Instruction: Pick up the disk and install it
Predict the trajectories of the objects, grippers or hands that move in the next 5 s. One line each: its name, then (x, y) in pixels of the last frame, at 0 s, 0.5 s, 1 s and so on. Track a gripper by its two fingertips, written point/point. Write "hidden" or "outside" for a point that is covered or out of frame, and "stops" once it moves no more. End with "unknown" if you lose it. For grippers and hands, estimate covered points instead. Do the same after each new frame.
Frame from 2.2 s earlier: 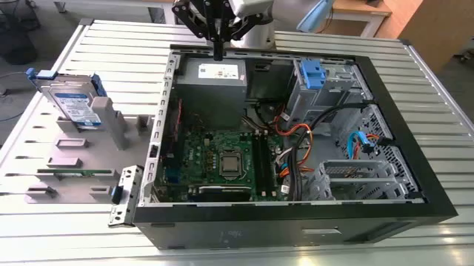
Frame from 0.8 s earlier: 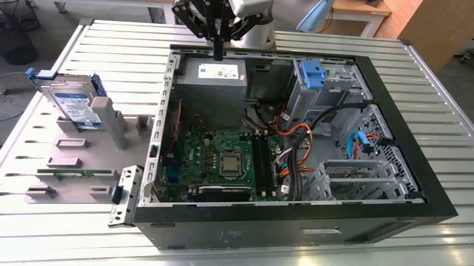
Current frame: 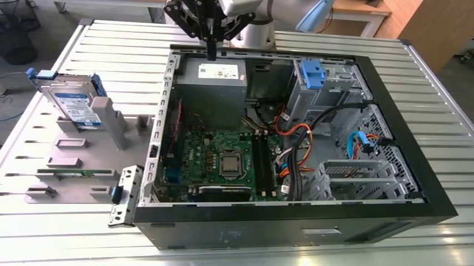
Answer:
black robot gripper: (210, 60)/(213, 60) (204, 60)/(207, 60) (198, 59)/(201, 59) (192, 59)/(196, 59) (187, 59)/(191, 59) (185, 59)/(189, 59) (184, 59)/(188, 59) (182, 59)/(186, 59) (178, 58)/(182, 58) (172, 58)/(176, 58) (166, 58)/(170, 58)

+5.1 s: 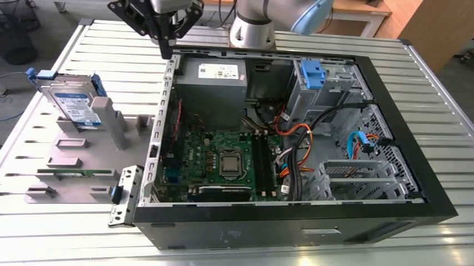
black robot gripper: (165, 58)/(169, 58) (160, 58)/(164, 58) (158, 58)/(162, 58) (157, 58)/(161, 58) (156, 58)/(160, 58) (153, 58)/(156, 58) (148, 58)/(151, 58) (139, 58)/(143, 58) (131, 58)/(134, 58) (122, 58)/(126, 58) (116, 58)/(119, 59)

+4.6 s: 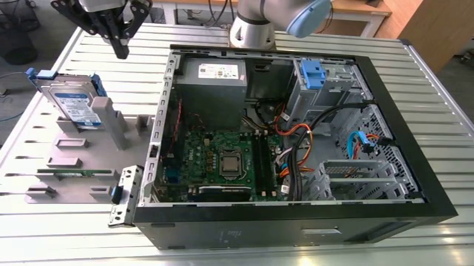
black robot gripper: (121, 58)/(124, 58) (114, 59)/(118, 59) (108, 60)/(112, 60) (102, 61)/(106, 61) (96, 61)/(100, 62) (90, 62)/(93, 63) (83, 62)/(86, 63) (76, 63)/(80, 64) (73, 64)/(77, 64) (70, 65)/(74, 65) (67, 65)/(71, 66)

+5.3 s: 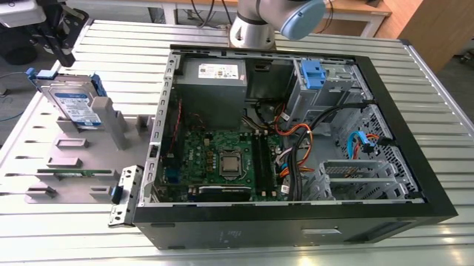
black robot gripper: (65, 66)/(69, 66) (64, 66)/(67, 67) (63, 67)/(66, 68) (61, 69)/(64, 70) (59, 71)/(62, 72) (58, 73)/(61, 74) stops

